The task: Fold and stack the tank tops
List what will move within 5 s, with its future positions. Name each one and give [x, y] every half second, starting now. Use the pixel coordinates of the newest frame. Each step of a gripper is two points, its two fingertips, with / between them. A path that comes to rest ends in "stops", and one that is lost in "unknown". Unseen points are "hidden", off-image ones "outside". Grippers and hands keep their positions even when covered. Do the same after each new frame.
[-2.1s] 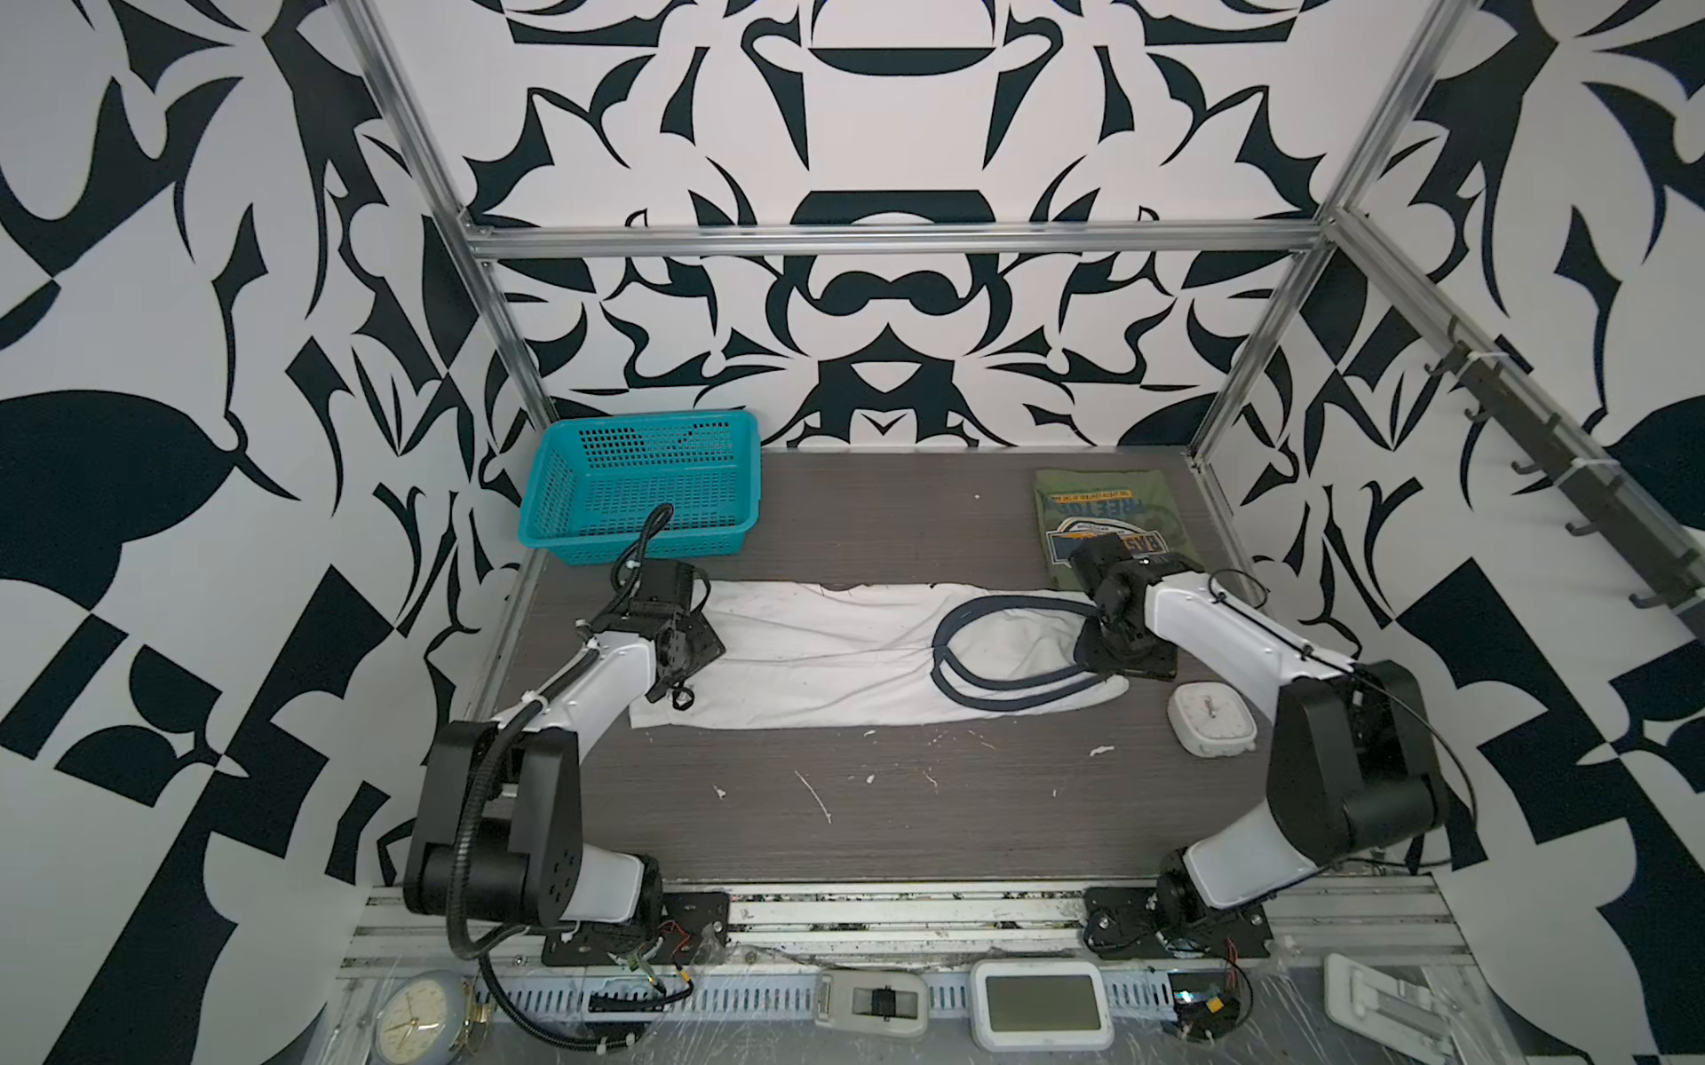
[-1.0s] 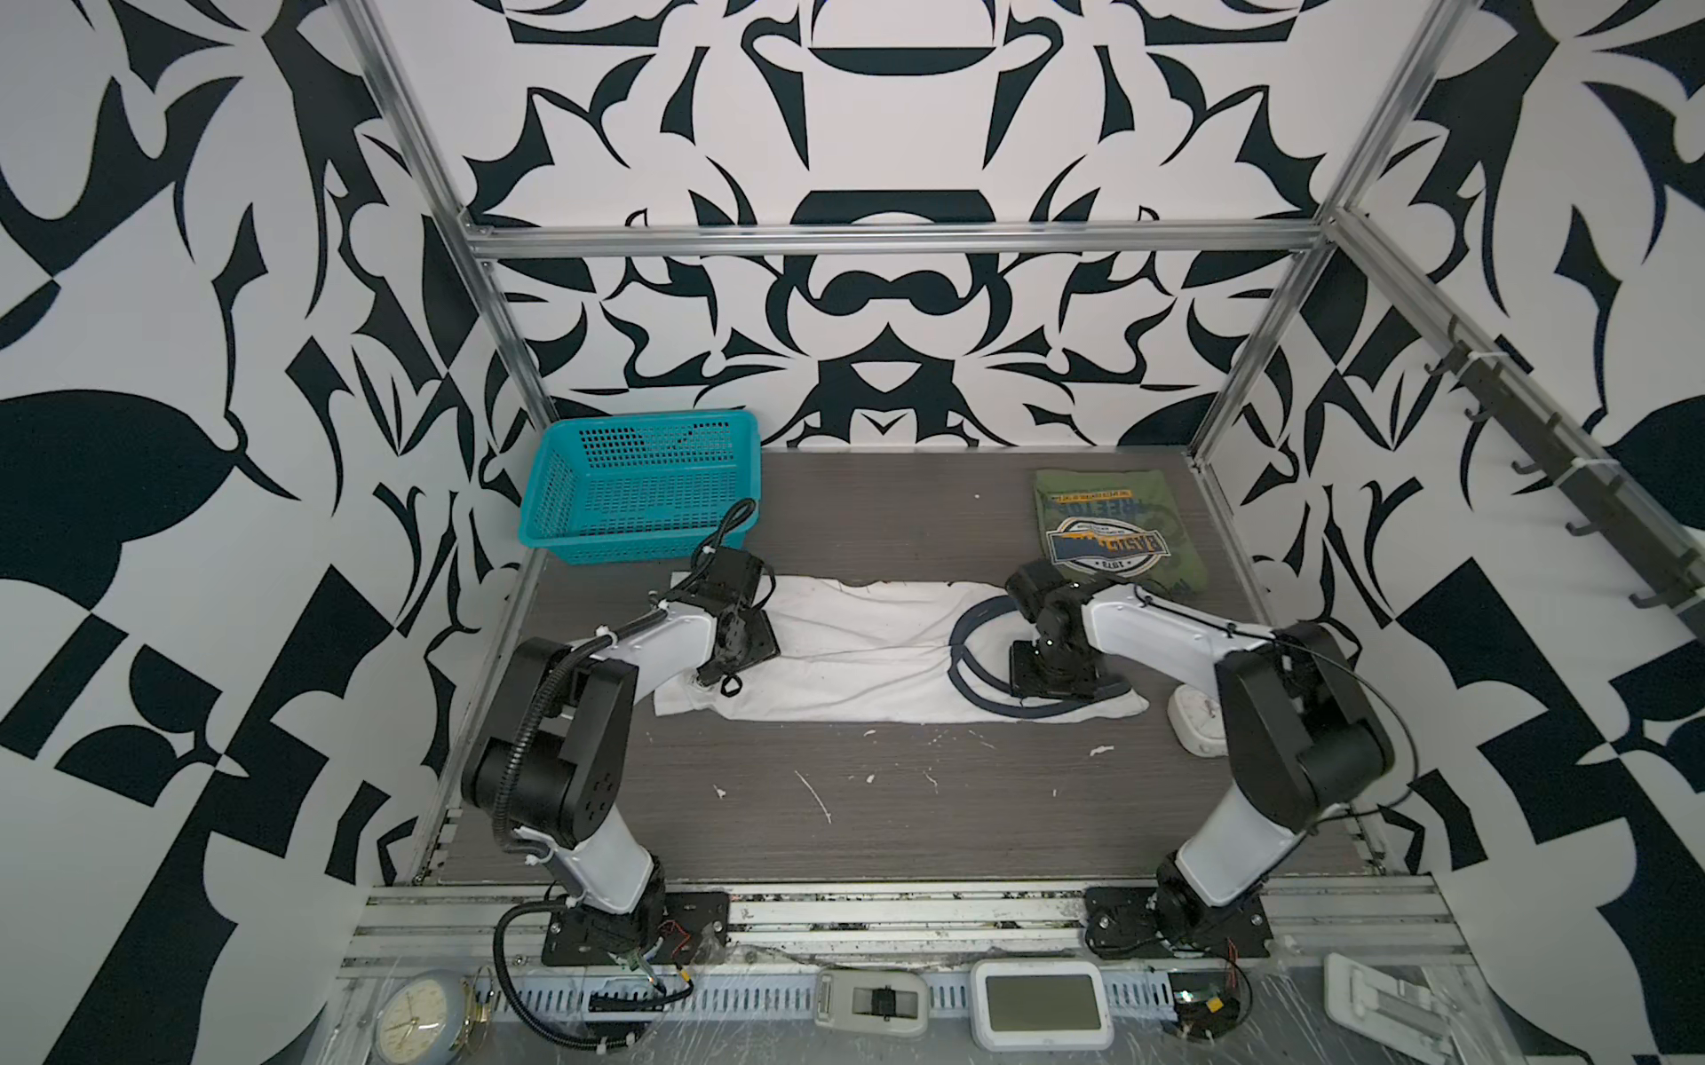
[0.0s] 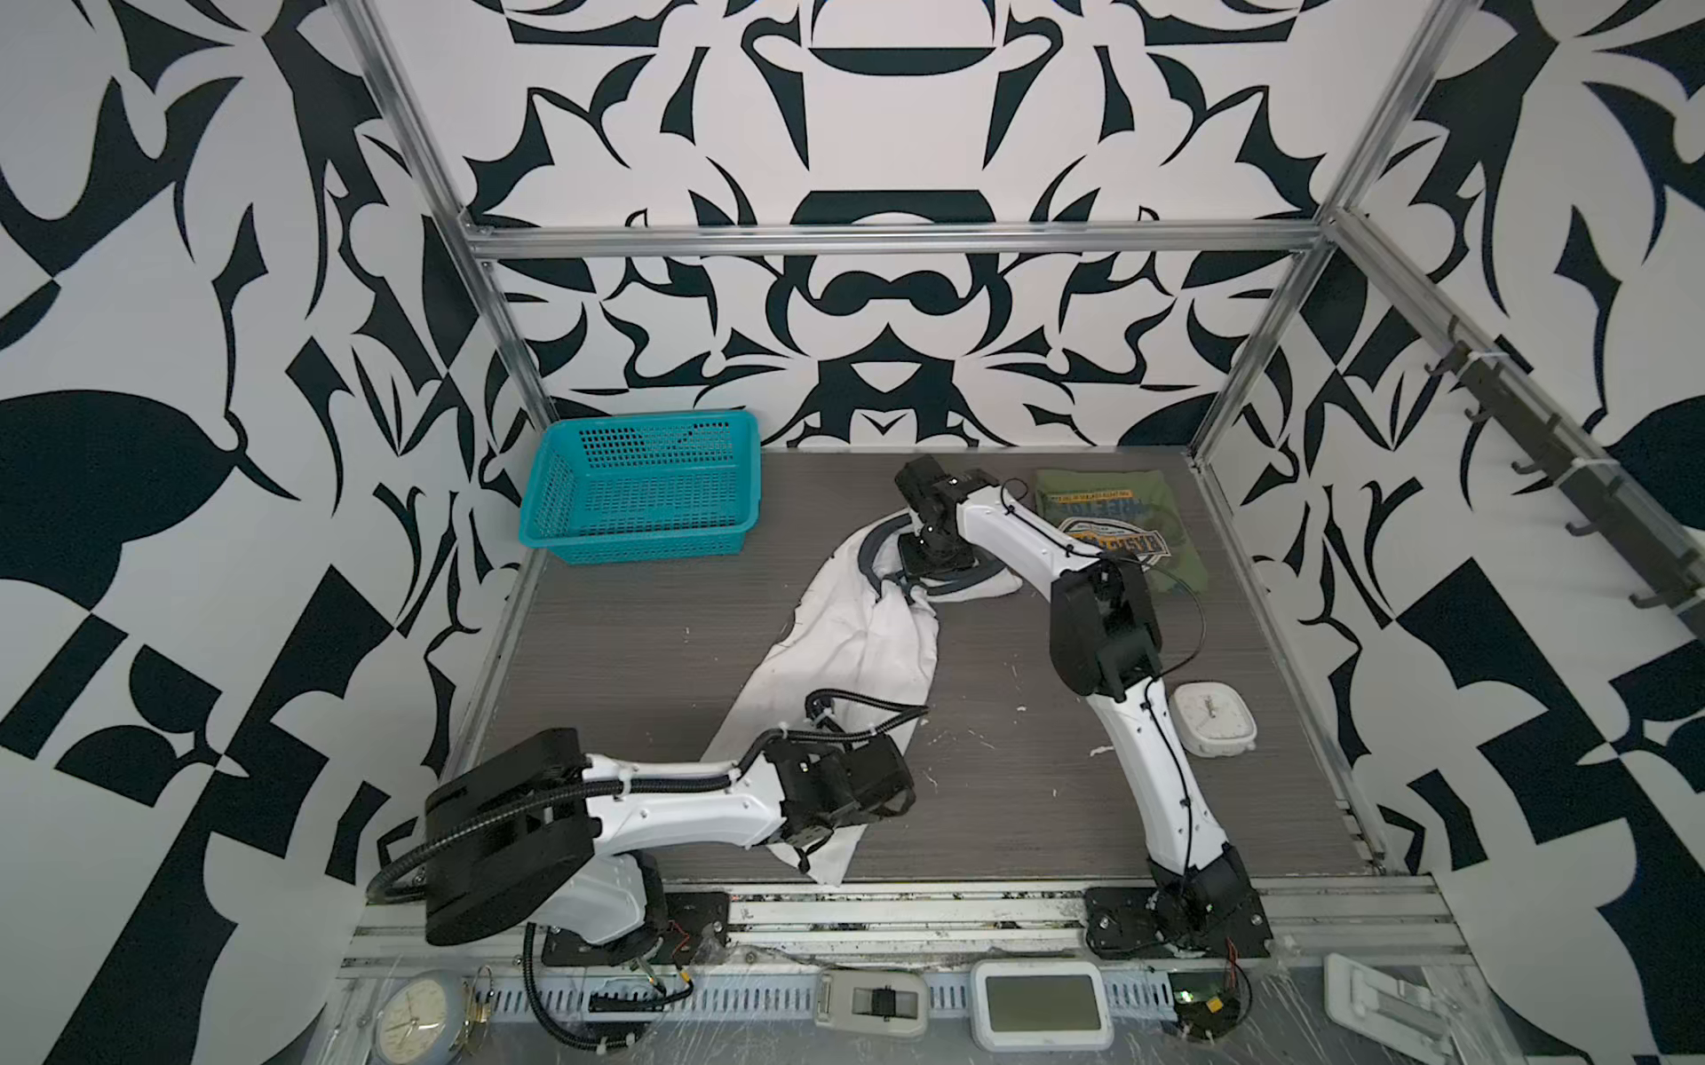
white tank top with navy trim: [858, 666] [864, 671] [875, 670] [890, 664] [905, 659] [908, 658] [918, 666] [925, 673] stops
robot's left gripper: [824, 799]/[871, 791] [816, 767]/[864, 756] [761, 777]/[808, 764] [818, 788]/[862, 784] [877, 778]/[924, 778] [834, 772]/[876, 765] [879, 789]/[921, 787] [876, 704]/[916, 694] [876, 551]/[910, 539] [900, 558]/[925, 552] [912, 558]/[922, 555]
robot's right gripper: [911, 576]/[943, 570] [947, 532]/[981, 522] [902, 631]/[936, 620] [900, 595]/[932, 588] [934, 587]/[970, 580] [960, 753]/[988, 747] [980, 809]/[1003, 807] [991, 795]/[1019, 793] [971, 819]/[1001, 816] stops

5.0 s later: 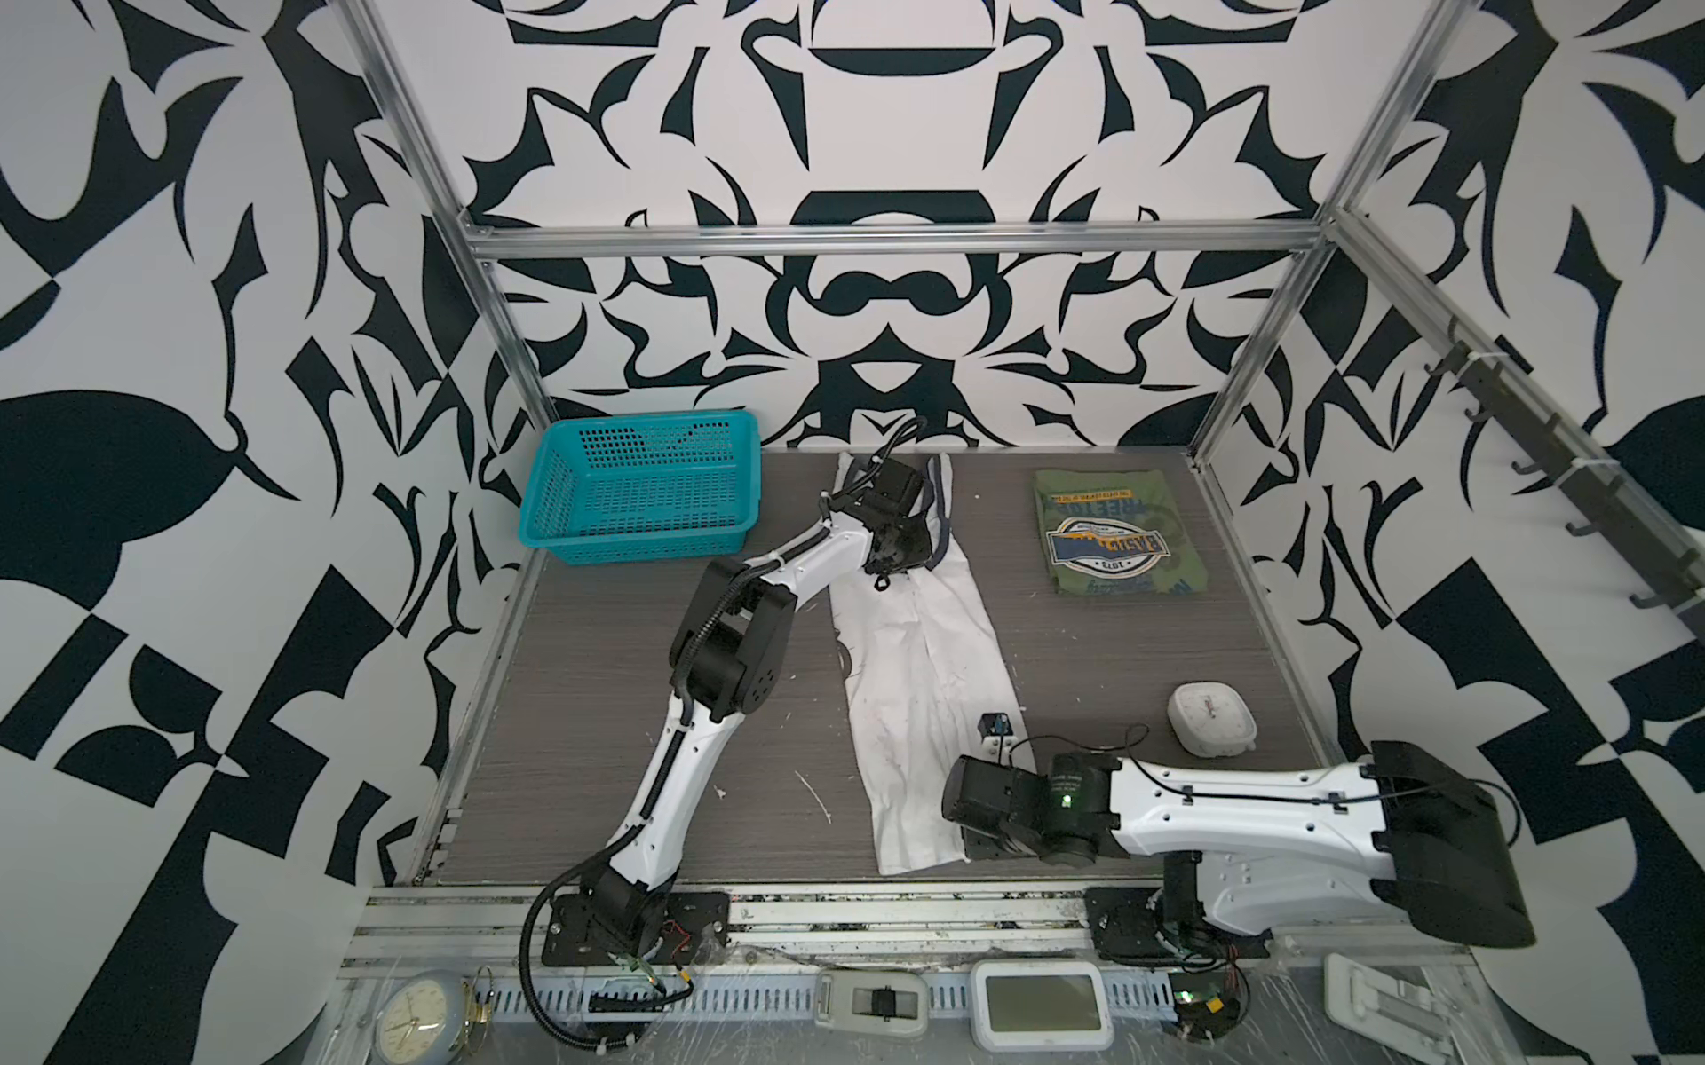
white tank top with navy trim: [927, 676] [927, 676] [927, 676] [927, 676] [927, 676] [927, 676] [927, 676] [929, 680] [930, 674] [916, 602] [911, 591]
robot's left gripper: [912, 558]/[922, 555] [918, 550]/[922, 549] [914, 542]/[918, 541] [906, 552]/[916, 549] [858, 565]/[896, 553] [836, 772]/[884, 766] [850, 840]/[895, 833] [884, 839]/[897, 837] [903, 815]/[904, 815] [876, 618]/[877, 618] [864, 581]/[865, 580]
robot's right gripper: [964, 828]/[997, 826] [960, 830]/[981, 829] [985, 831]/[987, 831] [967, 847]/[986, 843] [1015, 768]/[1053, 770] [1043, 807]/[1075, 814] [1038, 815]/[1057, 819] [1043, 823]/[1044, 823] [1043, 805]/[1044, 805] [1001, 621]/[1002, 621] [969, 567]/[970, 567]

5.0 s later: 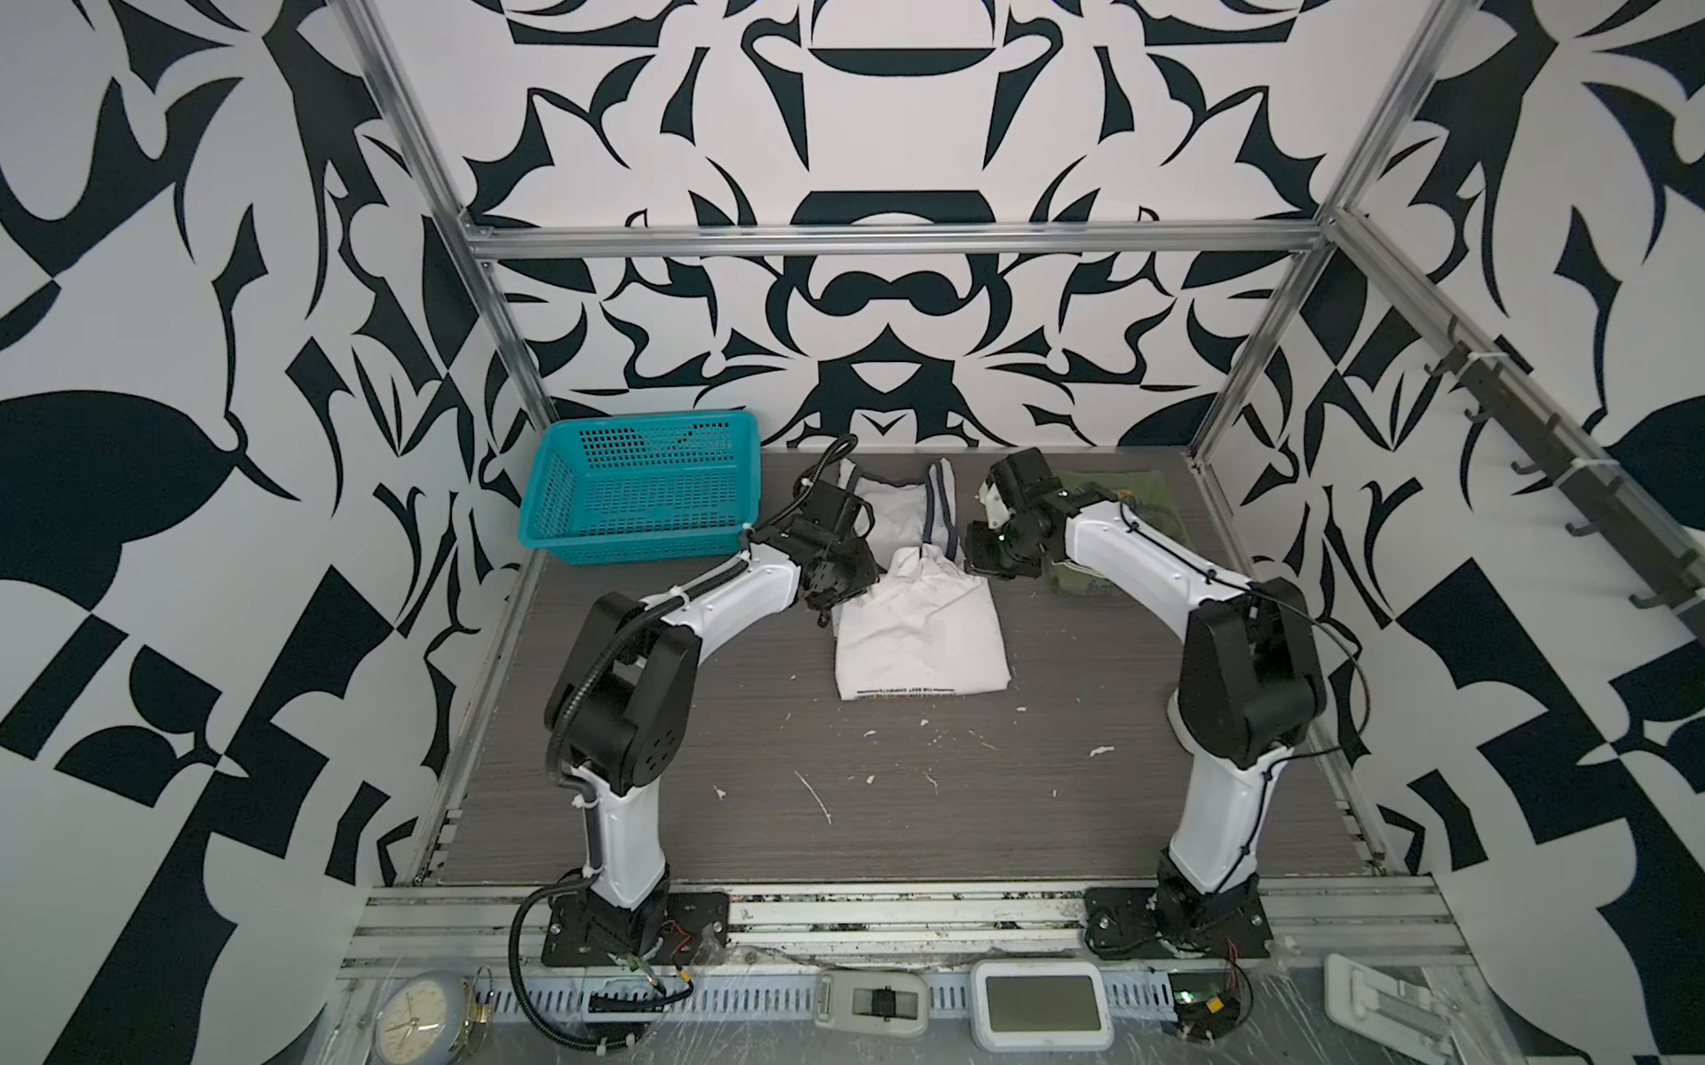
robot's left gripper: [864, 581]/[865, 580] [828, 577]/[859, 561] [850, 578]/[877, 566] [837, 572]/[865, 559] [816, 624]/[854, 606] [812, 704]/[848, 685] [841, 689]/[862, 677] [858, 691]/[859, 691] [871, 728]/[872, 727] [834, 606]/[835, 605] [834, 546]/[835, 545]
robot's right gripper: [969, 567]/[970, 567] [957, 562]/[983, 565] [931, 573]/[951, 574] [948, 552]/[976, 554] [994, 624]/[1030, 629] [984, 671]/[1016, 680] [981, 677]/[997, 682] [999, 685]/[1000, 686] [1035, 703]/[1036, 704] [978, 592]/[979, 593] [958, 548]/[959, 548]

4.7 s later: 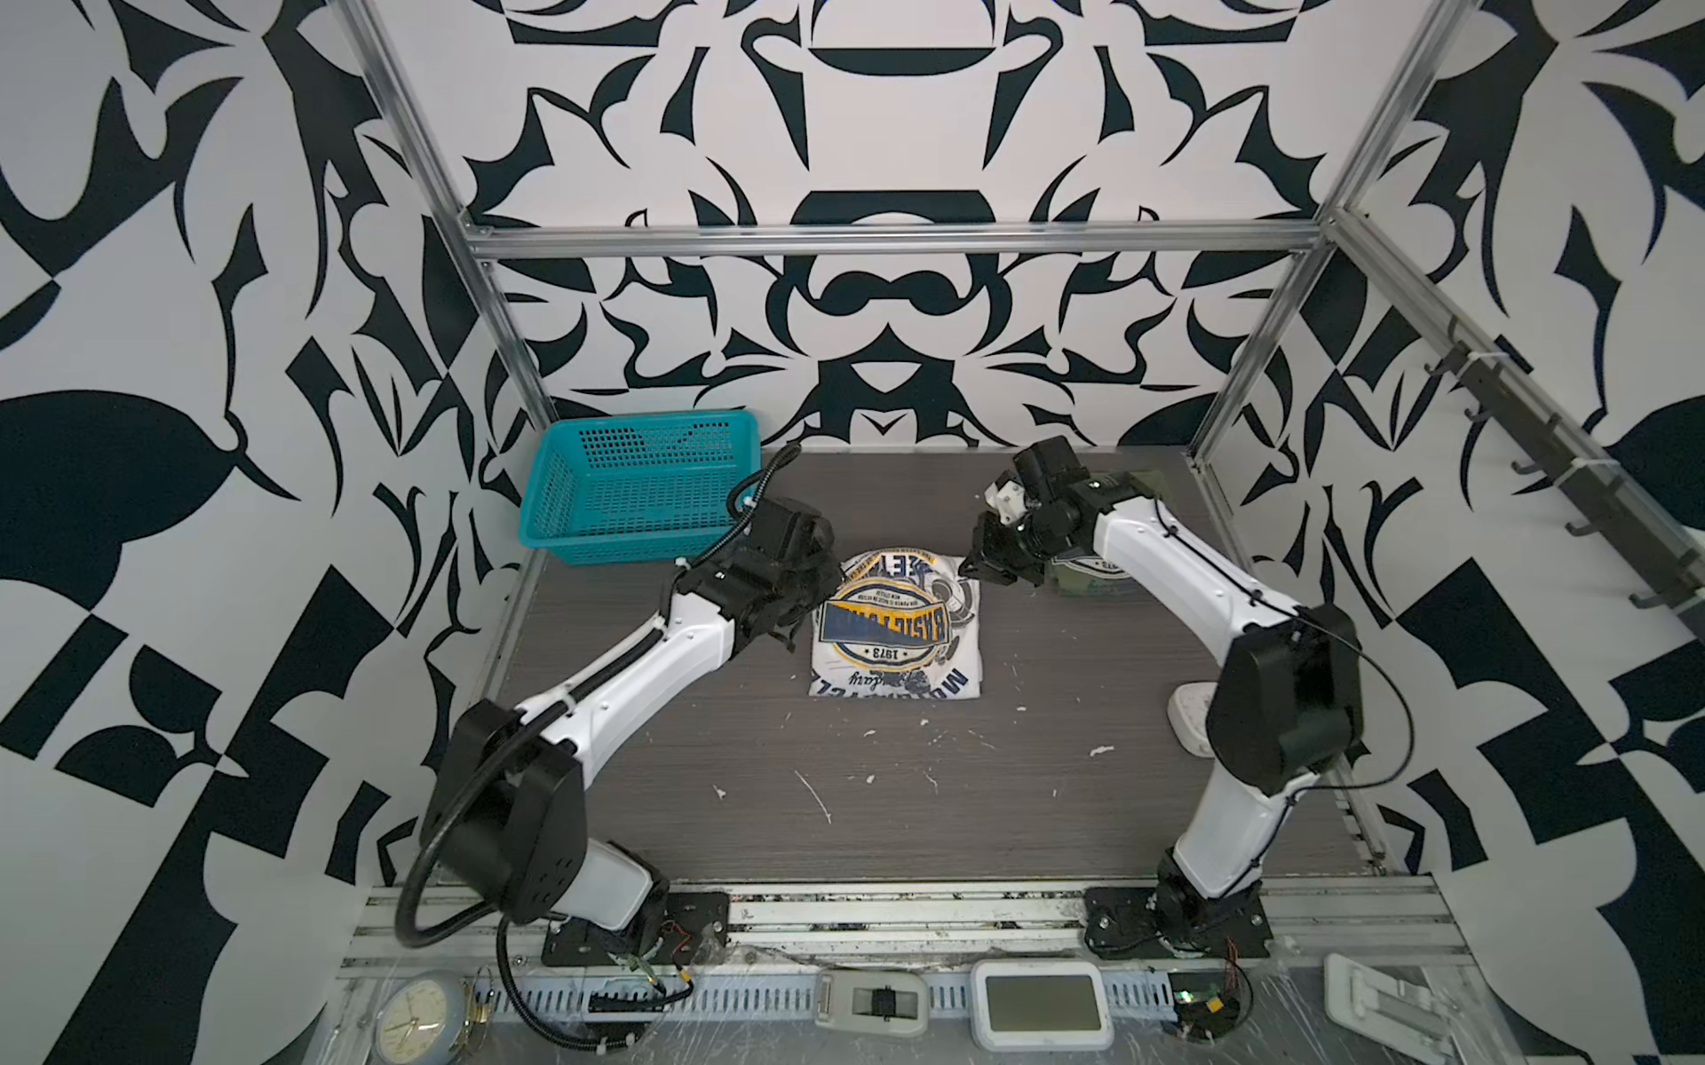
white tank top with navy trim: [895, 623] [895, 606] [895, 596] [891, 593] [885, 588] [885, 588] [886, 588] [928, 570] [985, 549] [1042, 540] [1100, 532]
robot's left gripper: [831, 574]/[832, 573] [832, 536]/[840, 528] [827, 517]/[855, 498] [836, 542]/[861, 526] [819, 537]/[853, 514] [785, 601]/[826, 572] [816, 610]/[848, 584] [869, 601]/[874, 596] [960, 527]/[964, 524] [1055, 487]/[1059, 484] [1056, 531]/[1076, 520]
robot's right gripper: [961, 571]/[962, 571] [951, 531]/[961, 538] [945, 522]/[973, 531] [913, 547]/[938, 553] [947, 537]/[992, 549] [926, 571]/[977, 585] [913, 589]/[950, 602] [935, 593]/[944, 598] [1029, 529]/[1034, 532] [1134, 480]/[1138, 484] [1146, 515]/[1171, 531]

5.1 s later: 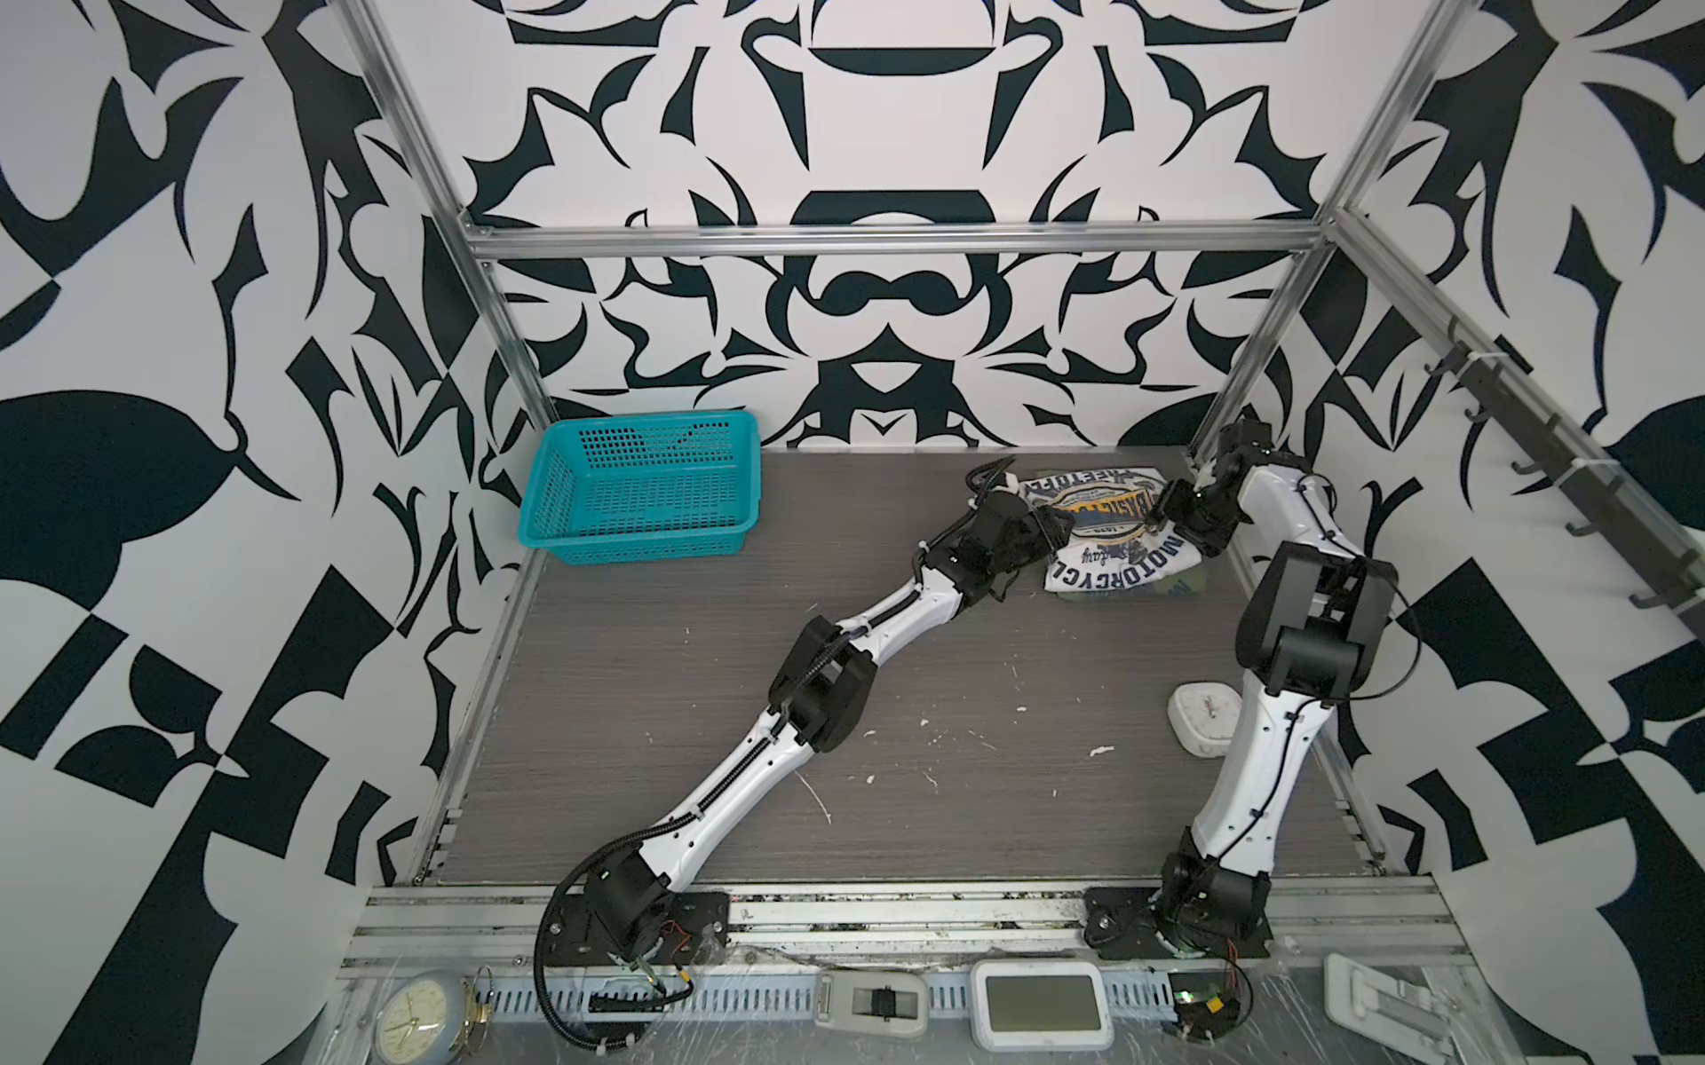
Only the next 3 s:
robot's left gripper: [1047, 531]/[1073, 517] [992, 513]/[1037, 497] [857, 577]/[912, 562] [699, 588]/[770, 567] [593, 646]/[662, 624] [598, 632]/[663, 613] [595, 619]/[660, 598]
robot's right gripper: [1148, 519]/[1182, 541] [1168, 473]/[1220, 495] [1117, 514]/[1161, 534] [1117, 498]/[1178, 524] [1080, 645]/[1146, 648] [1068, 622]/[1133, 621] [1069, 612]/[1134, 611]

